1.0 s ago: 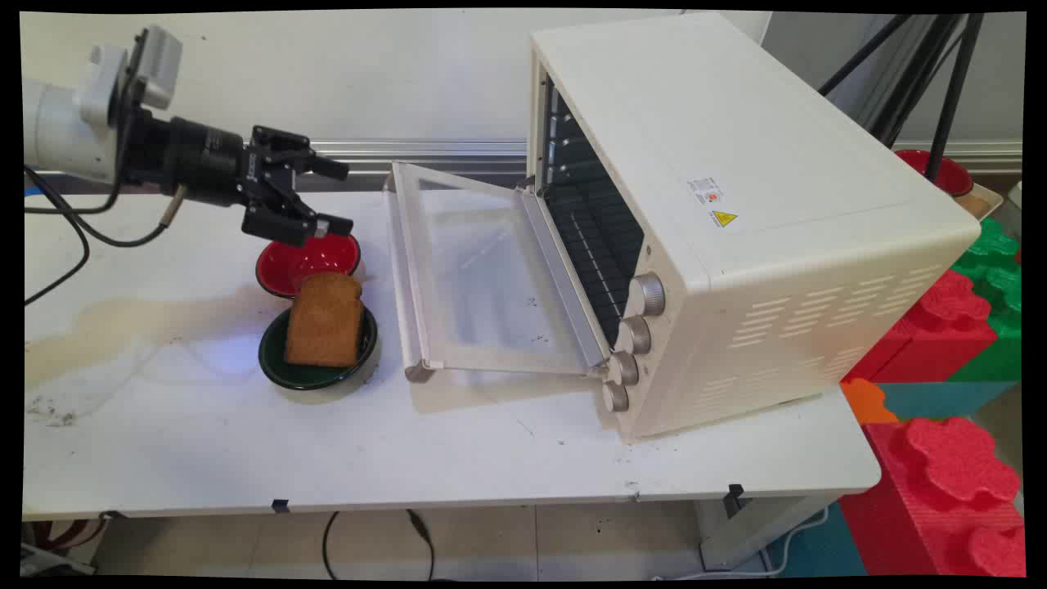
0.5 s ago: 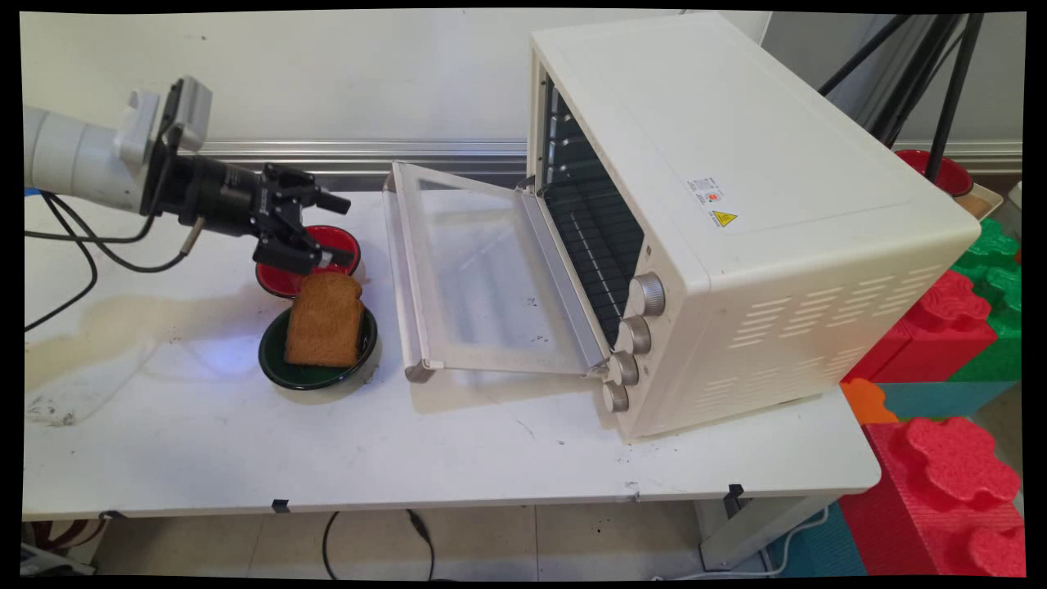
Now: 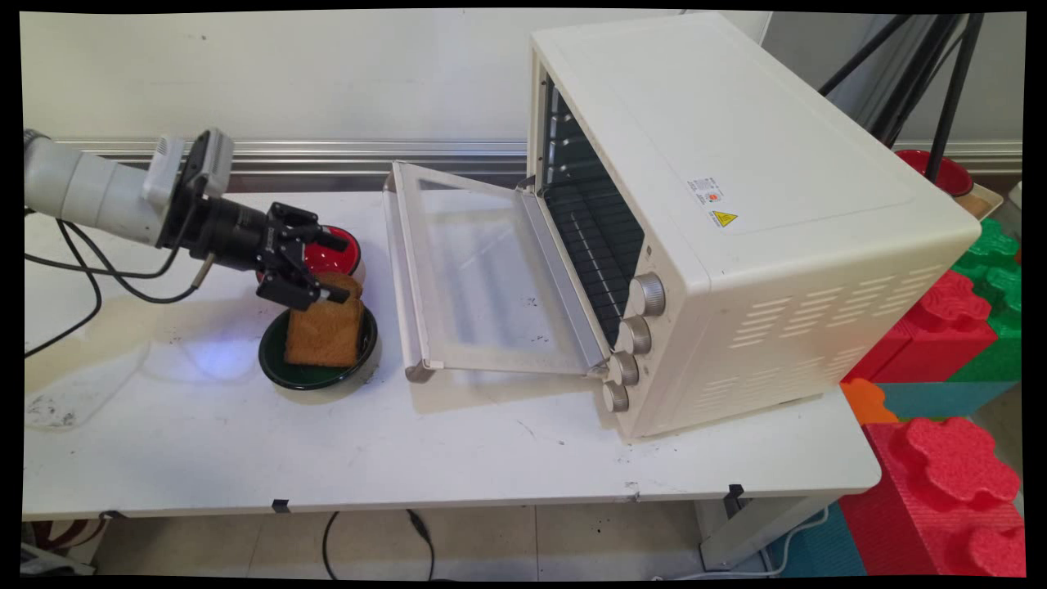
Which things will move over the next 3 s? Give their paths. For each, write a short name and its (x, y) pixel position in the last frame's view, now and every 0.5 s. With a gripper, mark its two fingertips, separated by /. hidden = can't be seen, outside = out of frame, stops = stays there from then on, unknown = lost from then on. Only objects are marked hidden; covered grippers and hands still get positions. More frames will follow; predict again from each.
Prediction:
black robot gripper: (347, 245)/(347, 298) (355, 256)/(355, 306) (374, 264)/(374, 302) (393, 280)/(390, 289) (398, 265)/(395, 274) (402, 250)/(400, 259) (406, 239)/(404, 249)

